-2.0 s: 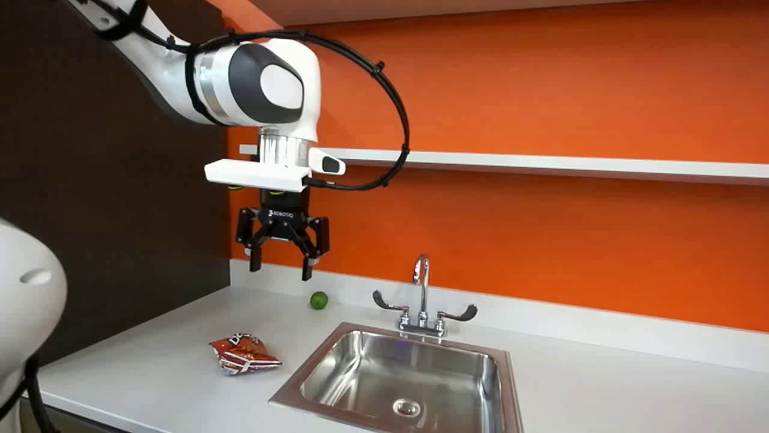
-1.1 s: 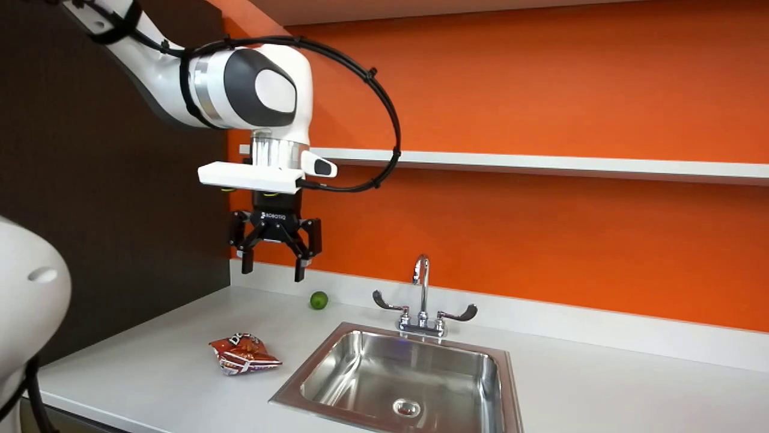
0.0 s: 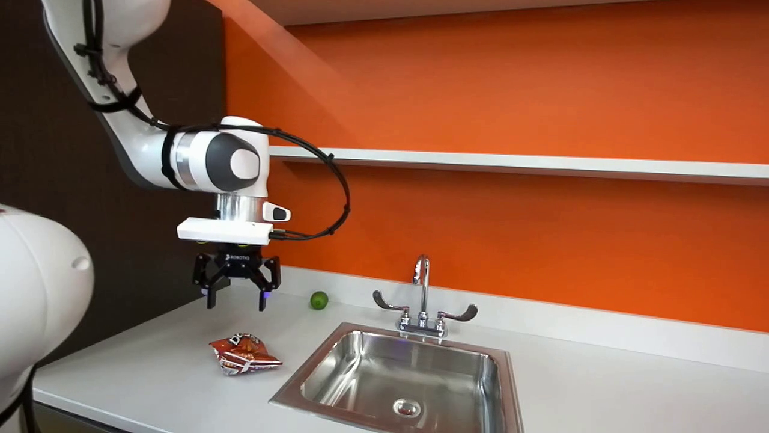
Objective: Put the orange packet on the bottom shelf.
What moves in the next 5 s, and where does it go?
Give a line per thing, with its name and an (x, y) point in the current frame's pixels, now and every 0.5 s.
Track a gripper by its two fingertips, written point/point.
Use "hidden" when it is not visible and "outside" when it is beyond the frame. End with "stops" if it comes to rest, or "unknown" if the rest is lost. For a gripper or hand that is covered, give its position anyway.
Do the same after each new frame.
orange chip packet: (245, 354) (245, 354) (245, 354) (245, 354) (245, 354) (246, 354) (251, 353) (254, 350) (257, 327) (253, 287) (247, 210)
gripper: (262, 308)/(215, 307) (267, 318)/(223, 319) (272, 331)/(230, 333) (274, 344)/(232, 347) (272, 344)/(232, 349) (268, 347)/(241, 350) (258, 349)/(255, 349) (260, 345)/(260, 345) (264, 323)/(263, 323) (260, 282)/(260, 282) (246, 200)/(245, 200)

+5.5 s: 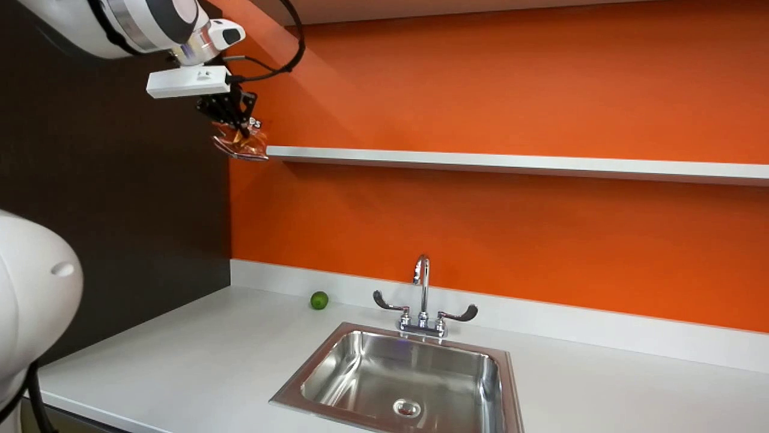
orange chip packet: (242, 138) (277, 110) (302, 112) (309, 123) (309, 131) (310, 138) stops
gripper: (248, 134)/(247, 134) (282, 104)/(282, 104) (307, 110)/(307, 111) (313, 121)/(313, 121) (315, 126)/(311, 128) (324, 120)/(305, 127) (330, 113)/(306, 121) (315, 107)/(289, 114) (285, 125)/(255, 131) (265, 174)/(228, 177) (264, 238)/(220, 240)

